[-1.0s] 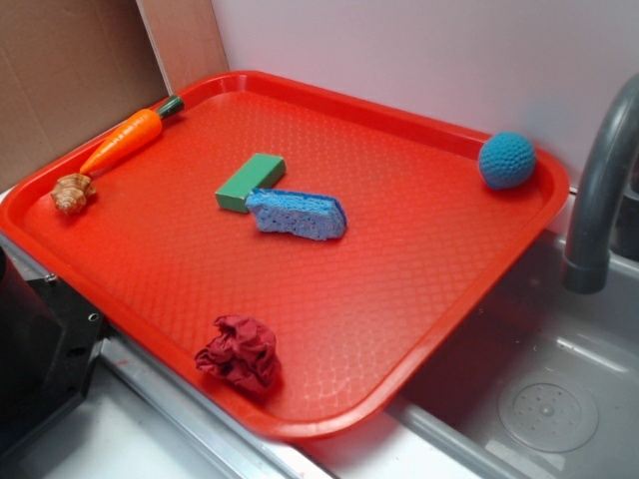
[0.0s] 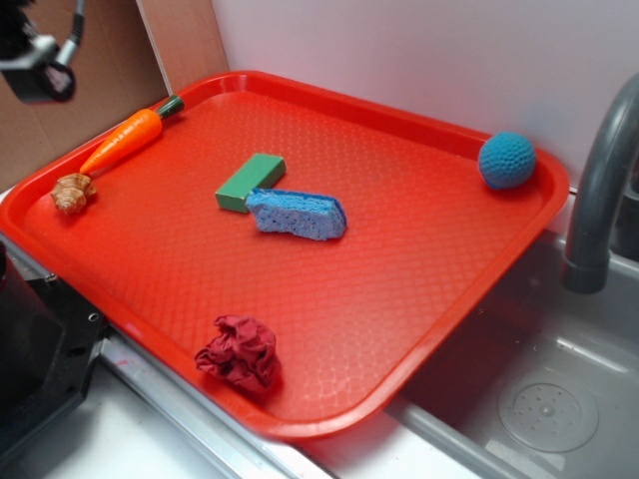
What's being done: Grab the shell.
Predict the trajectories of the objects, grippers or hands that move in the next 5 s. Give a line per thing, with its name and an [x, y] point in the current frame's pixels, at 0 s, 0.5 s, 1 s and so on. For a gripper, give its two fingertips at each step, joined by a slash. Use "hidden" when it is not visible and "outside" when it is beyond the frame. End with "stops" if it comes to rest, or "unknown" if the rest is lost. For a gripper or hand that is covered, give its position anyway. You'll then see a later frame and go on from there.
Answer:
tan spiral seashell: [73, 193] [73, 193] [73, 191] [84, 185] [101, 177] [103, 177] [103, 177] [103, 177] [103, 177] [100, 177] [85, 177]
robot's right gripper: outside/[63, 98] [54, 173]/[123, 173] [48, 212]/[115, 210] [71, 210]/[133, 215] [67, 216]/[104, 222] [138, 123]/[151, 127] [83, 107]/[117, 110] [35, 124]/[99, 125] [40, 130]/[105, 129] [67, 161]/[134, 154] [54, 183]/[121, 179]

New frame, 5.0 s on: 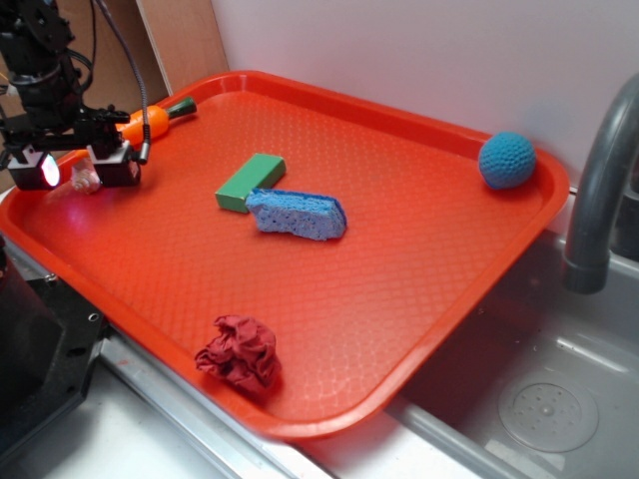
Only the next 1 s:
tan spiral seashell: [85, 177] [89, 165] [86, 119]
robot's right gripper: [54, 183]/[121, 179] [78, 181]/[128, 182] [82, 131]/[119, 134]

